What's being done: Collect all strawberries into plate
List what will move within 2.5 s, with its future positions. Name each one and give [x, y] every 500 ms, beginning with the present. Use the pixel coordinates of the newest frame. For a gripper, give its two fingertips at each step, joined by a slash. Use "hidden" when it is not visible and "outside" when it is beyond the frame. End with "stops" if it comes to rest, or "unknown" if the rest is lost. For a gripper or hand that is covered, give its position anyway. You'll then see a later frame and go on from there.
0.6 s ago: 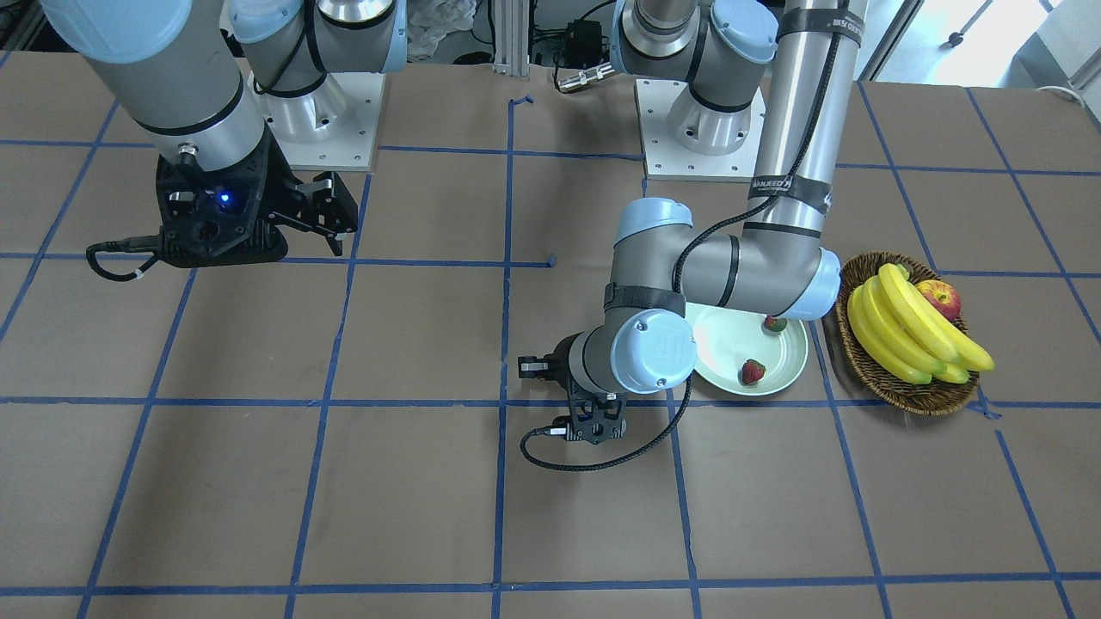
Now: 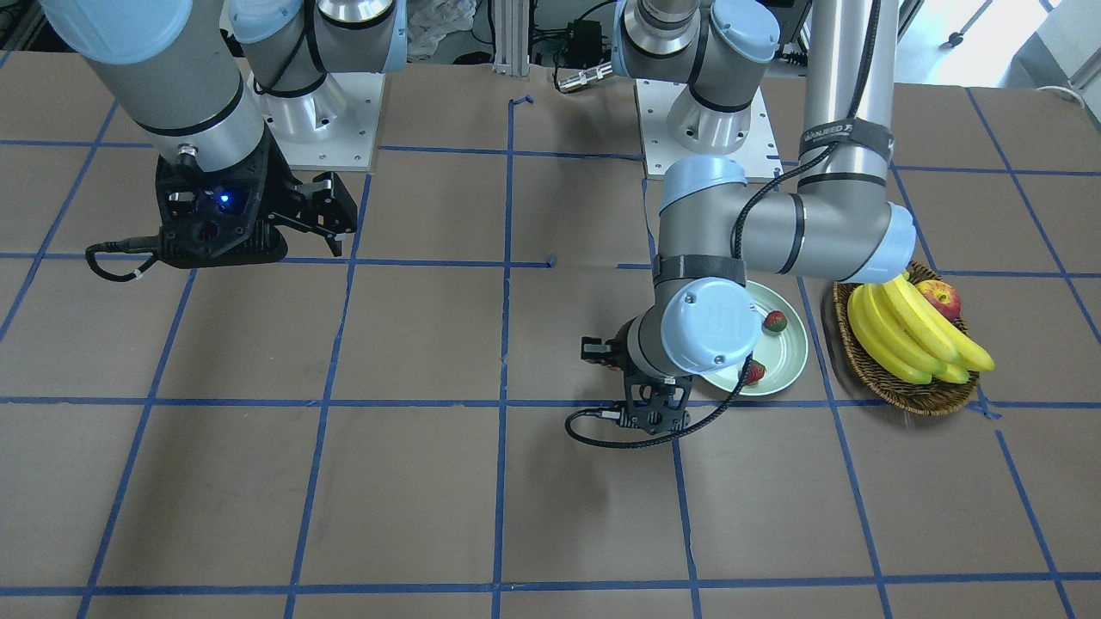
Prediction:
robot's left gripper: [624, 361]/[602, 360] [712, 328]/[691, 322] [748, 321]/[726, 314] [781, 338]/[719, 325] [800, 331]/[724, 332] [755, 264]/[674, 266]

